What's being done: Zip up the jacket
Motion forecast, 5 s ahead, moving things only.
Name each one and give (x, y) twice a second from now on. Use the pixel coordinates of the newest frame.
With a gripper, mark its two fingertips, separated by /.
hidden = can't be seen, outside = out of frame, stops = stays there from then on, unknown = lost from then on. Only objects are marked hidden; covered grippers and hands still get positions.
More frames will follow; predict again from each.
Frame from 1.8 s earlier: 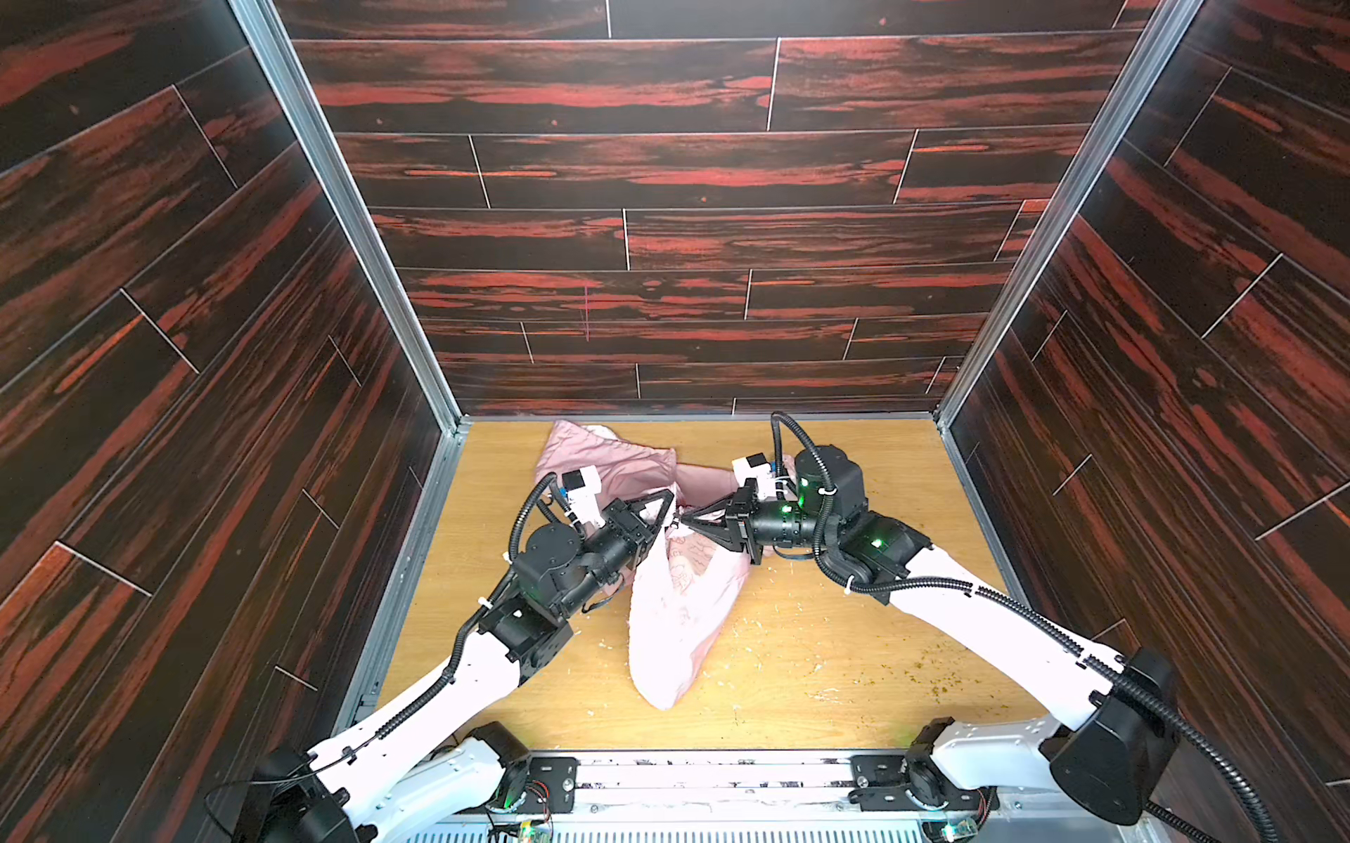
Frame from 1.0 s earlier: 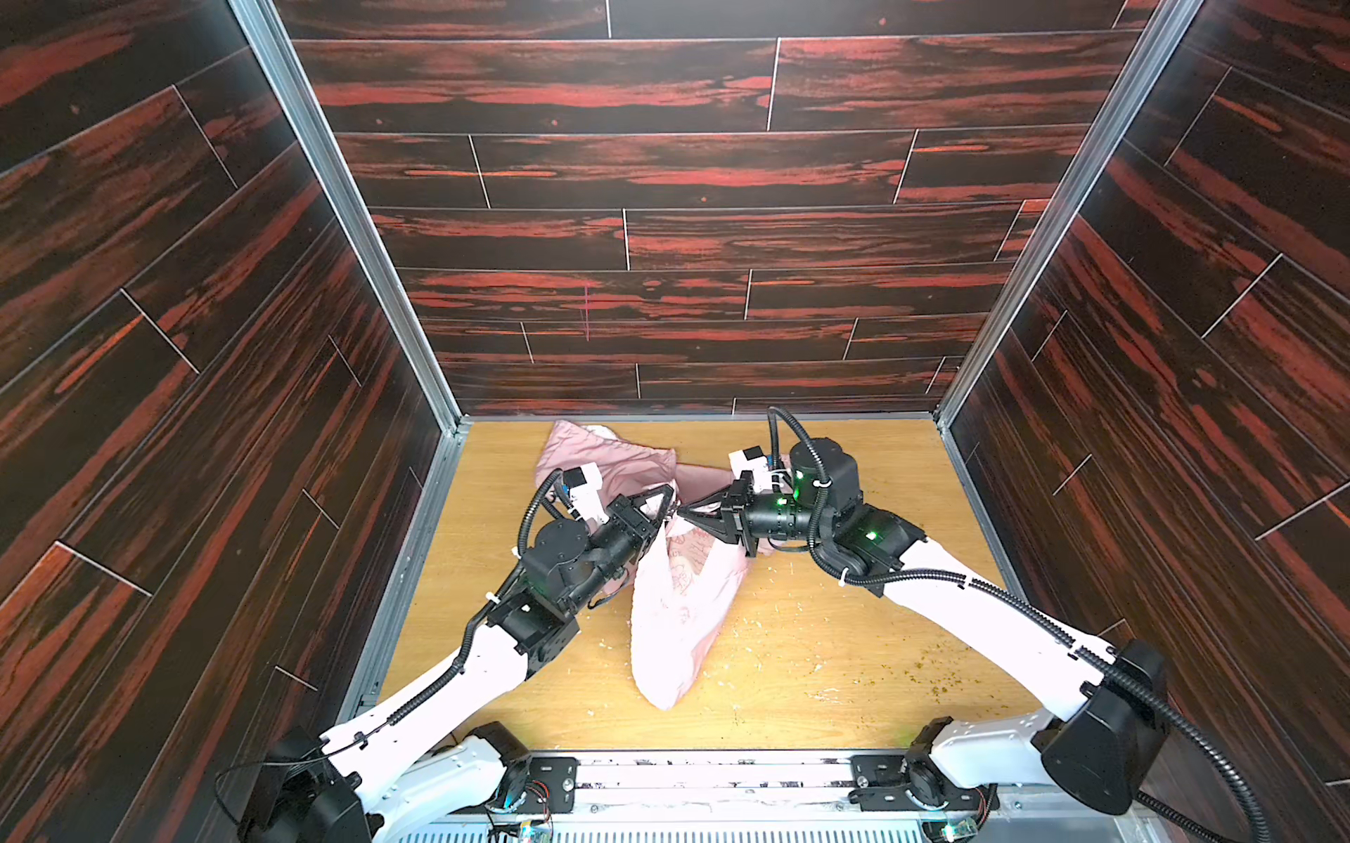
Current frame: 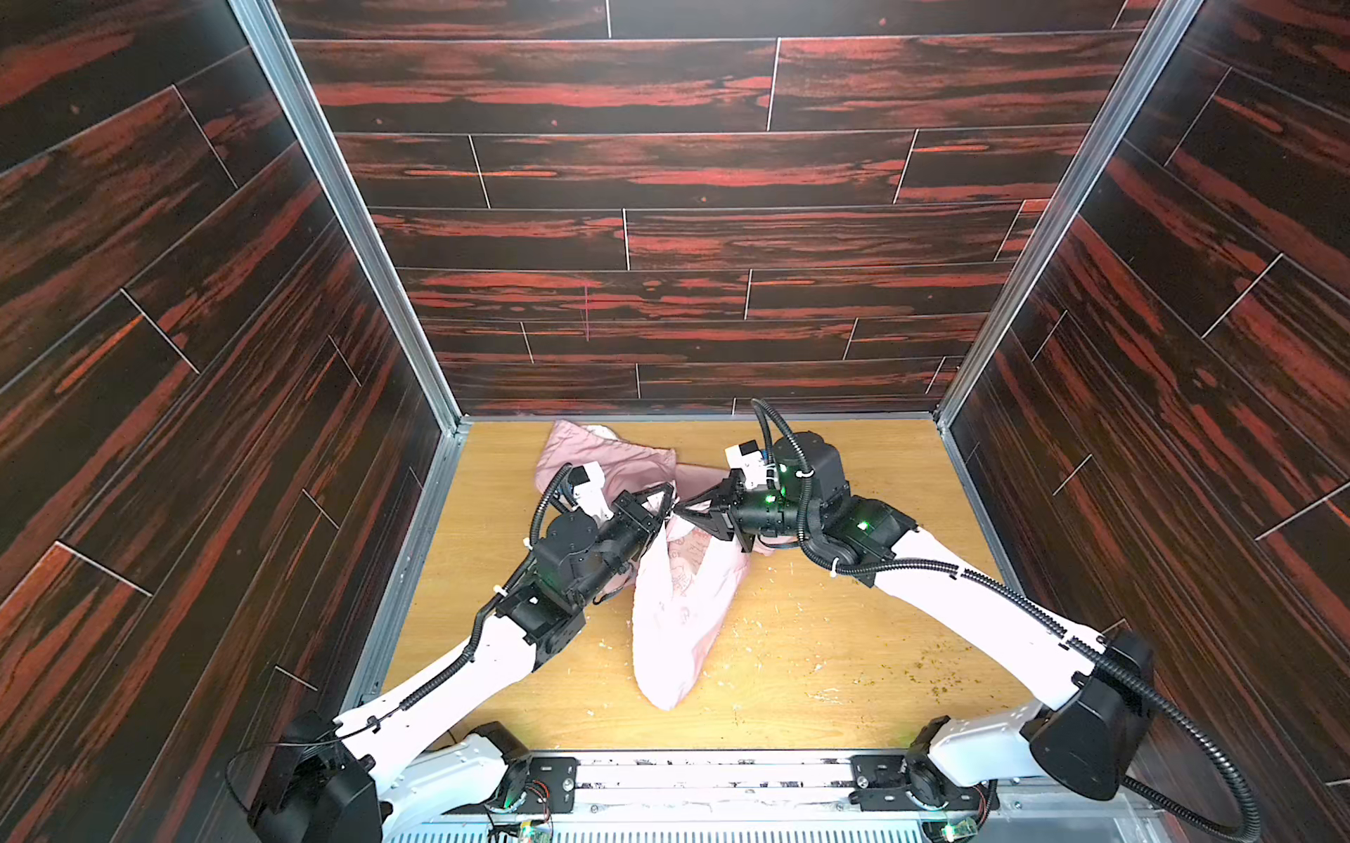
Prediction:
robot's left gripper: (669, 487)/(669, 486) (670, 503)/(675, 488) (670, 542)/(674, 527) (660, 568)/(663, 553) (709, 553)/(711, 549) (683, 525)/(684, 524) (680, 525)/(681, 523) (690, 575)/(692, 570) (712, 553)/(713, 550) (691, 533)/(692, 532) (665, 529)/(668, 520)
robot's right gripper: (674, 512)/(674, 513) (688, 511)/(688, 511) (692, 534)/(692, 534) stops

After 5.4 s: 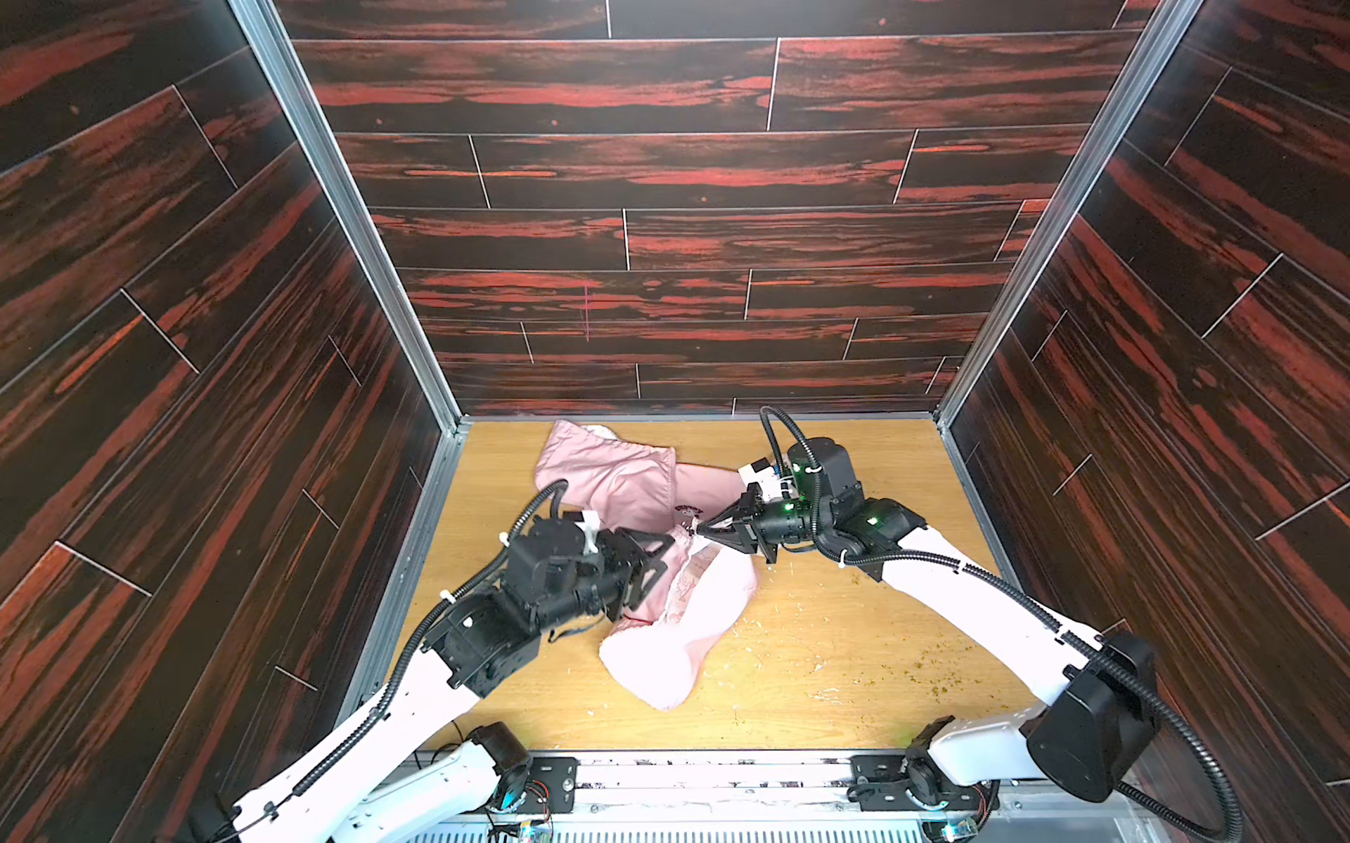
robot's left gripper: (665, 564)/(673, 541) (697, 586)/(704, 556) (700, 565)/(699, 536) (701, 551)/(696, 524) (695, 550)/(690, 525) (678, 547)/(675, 524) (684, 536)/(682, 521) (689, 530)/(688, 526) (692, 526)/(692, 525) stops

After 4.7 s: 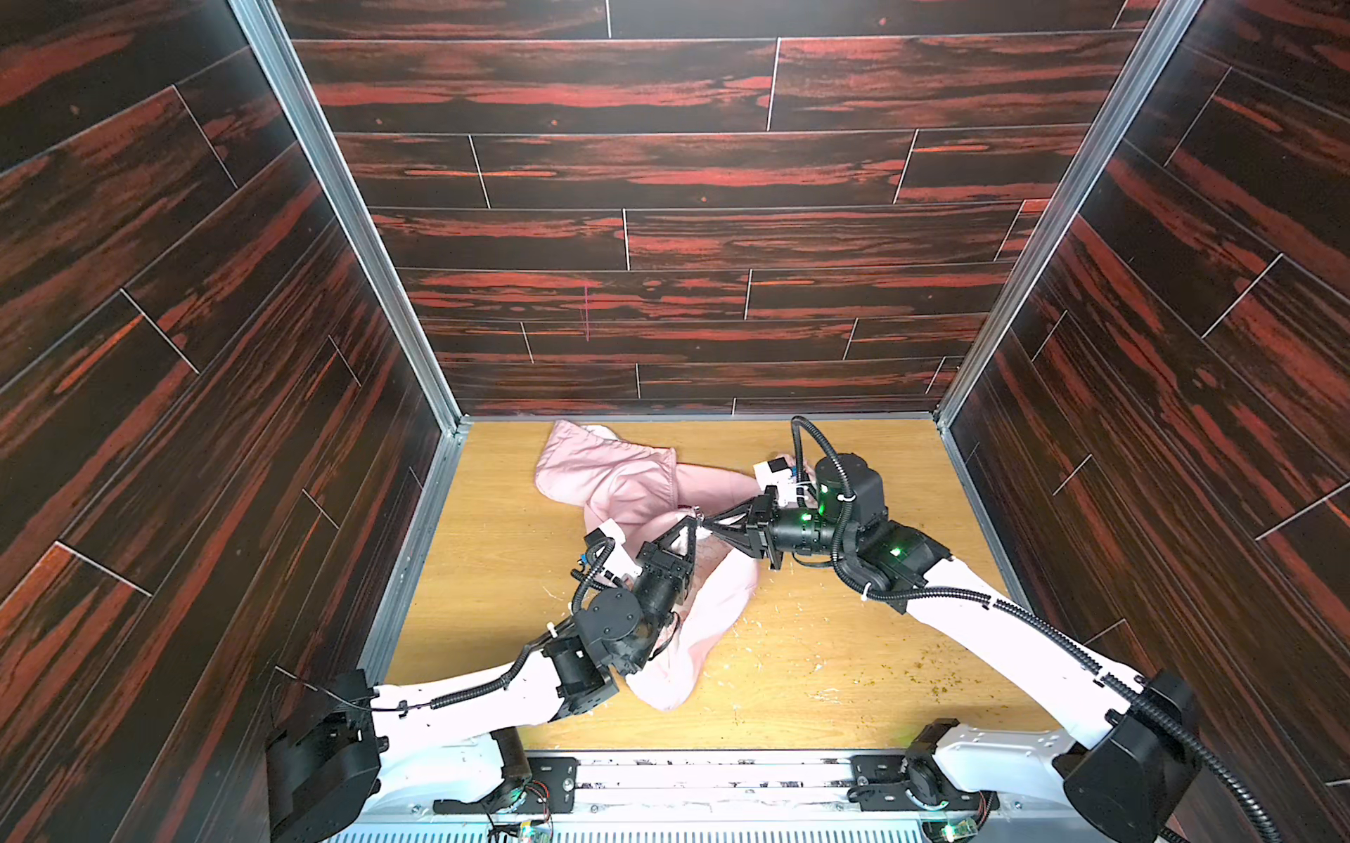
pink jacket: (662, 548) (662, 548) (675, 542) (688, 540) (690, 540) (691, 540) (692, 540) (692, 540) (691, 540) (688, 540) (677, 537)
robot's left gripper: (695, 522)/(695, 521) (695, 518)/(695, 517) (705, 480)/(705, 479) (719, 467)/(719, 460) (718, 463)/(718, 463) (721, 461)/(721, 460) (725, 452)/(725, 452) (722, 448)/(722, 448) (713, 442)/(713, 441) (706, 443)/(706, 443) (659, 442)/(659, 441)
robot's right gripper: (704, 523)/(705, 526) (705, 522)/(705, 523) (716, 490)/(716, 490) (728, 481)/(728, 481) (731, 479)/(731, 480) (733, 481)/(733, 481) (734, 475)/(734, 475) (731, 474)/(731, 474) (720, 472)/(720, 472) (714, 474)/(714, 474) (736, 520)/(747, 529)

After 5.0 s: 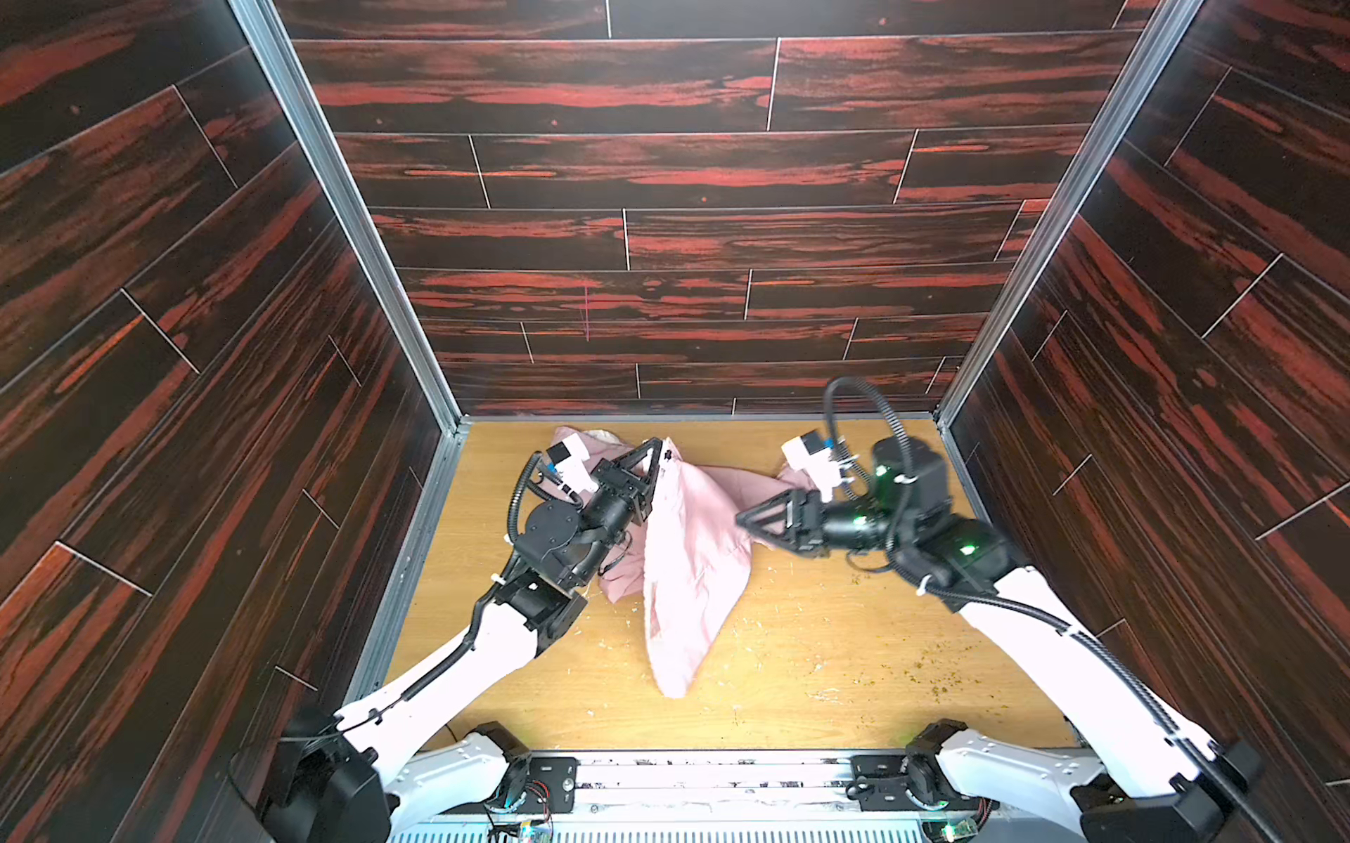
pink jacket: (677, 537) (674, 542) (670, 546) (669, 548) (669, 548) (691, 546) (780, 540) (812, 555) stops
robot's left gripper: (659, 442)/(659, 441) (625, 497)/(625, 496) (617, 577)/(617, 577) (619, 594)/(620, 594) (620, 598)/(620, 597) (632, 596)/(633, 595) (689, 517)/(690, 516) (701, 551)/(702, 550) (711, 543)/(712, 542) stops
robot's right gripper: (735, 521)/(747, 530) (751, 492)/(776, 509) (741, 511)/(770, 525) (712, 468)/(742, 479) (718, 481)/(747, 482) (748, 494)/(749, 494) (870, 515)/(871, 516) (868, 511)/(891, 536) (739, 536)/(757, 552) (713, 535)/(724, 552) (713, 530)/(726, 553)

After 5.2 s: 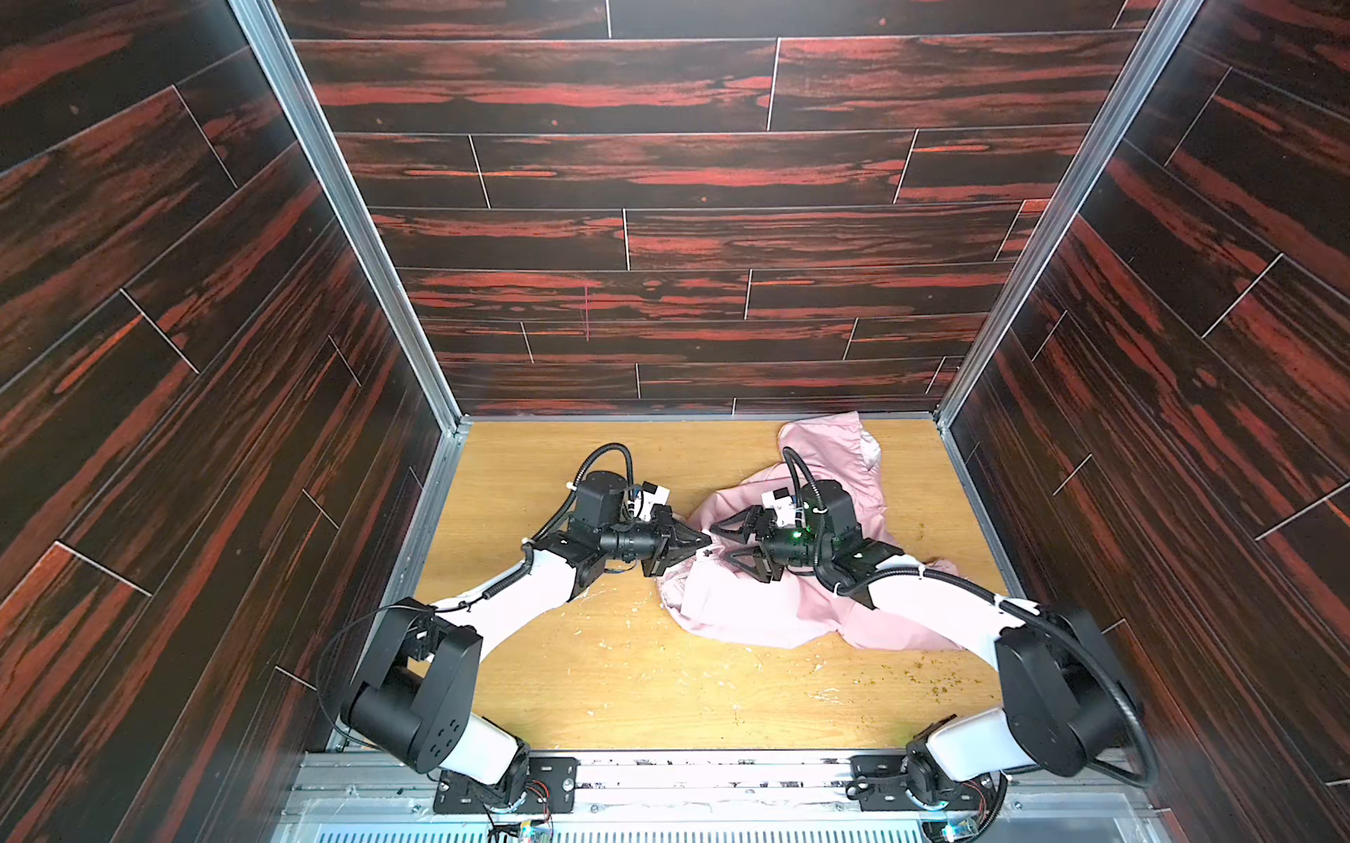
robot's left gripper: (711, 543)/(712, 543) (710, 540)/(710, 539) (701, 553)/(708, 541) (694, 572)/(706, 560) (698, 558)/(712, 549) (710, 560)/(723, 551) (718, 546)/(723, 543) (717, 551)/(720, 549) (720, 546)/(723, 543) (721, 541)/(723, 538) (721, 534)/(723, 531)
robot's right gripper: (711, 529)/(724, 555) (709, 528)/(711, 535) (710, 531)/(710, 531) (708, 523)/(708, 524) (706, 524)/(707, 525) (706, 522)/(706, 523) (705, 522)/(706, 523) (706, 520)/(709, 530) (730, 522)/(740, 538) stops

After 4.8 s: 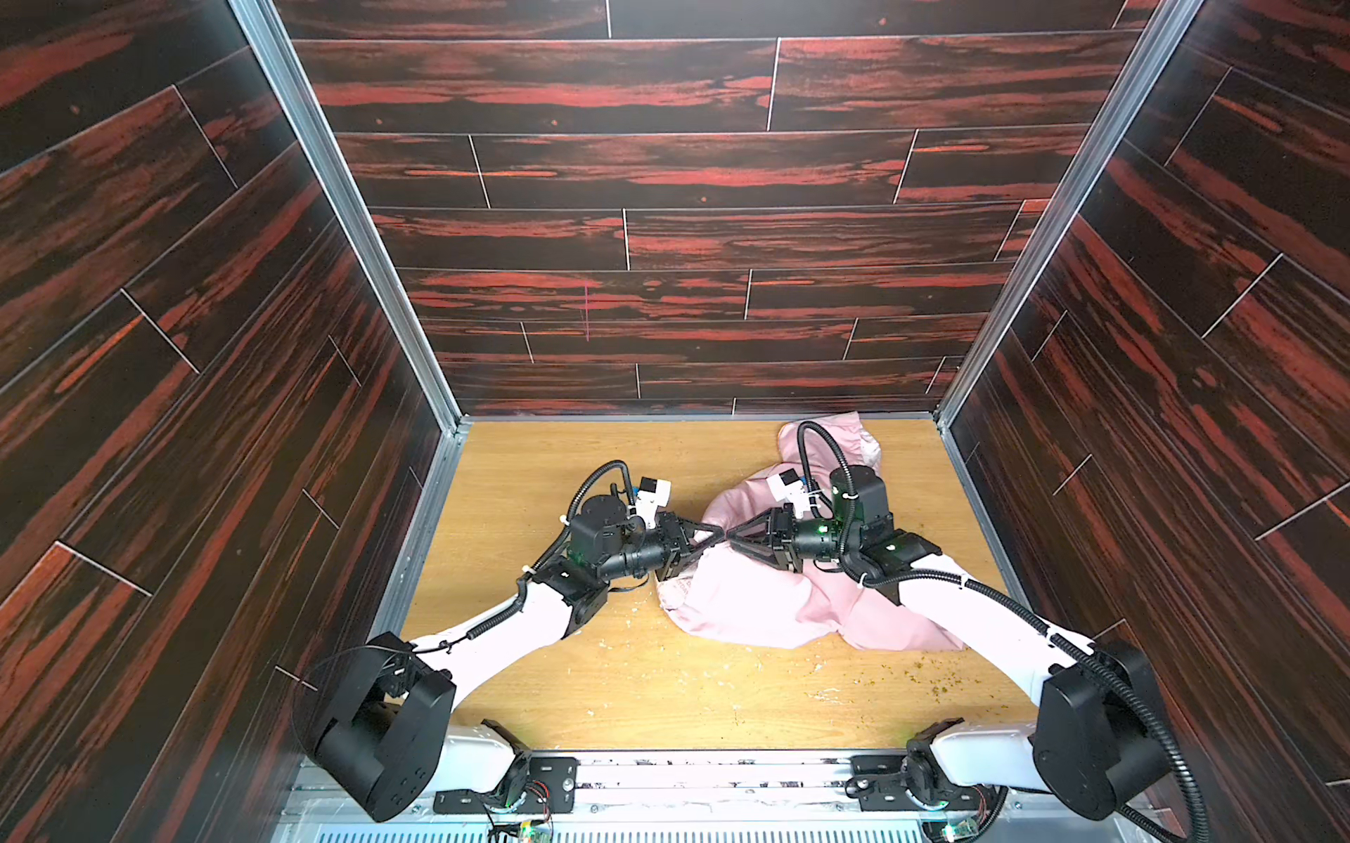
robot's right gripper: (728, 535)/(732, 544) (727, 532)/(731, 540) (726, 528)/(729, 536) (726, 526)/(729, 535) (725, 524)/(728, 531) (724, 524)/(726, 529) (725, 524)/(725, 526) (722, 519)/(724, 525) (721, 517)/(723, 525) (720, 512)/(722, 520) (720, 507)/(721, 513)

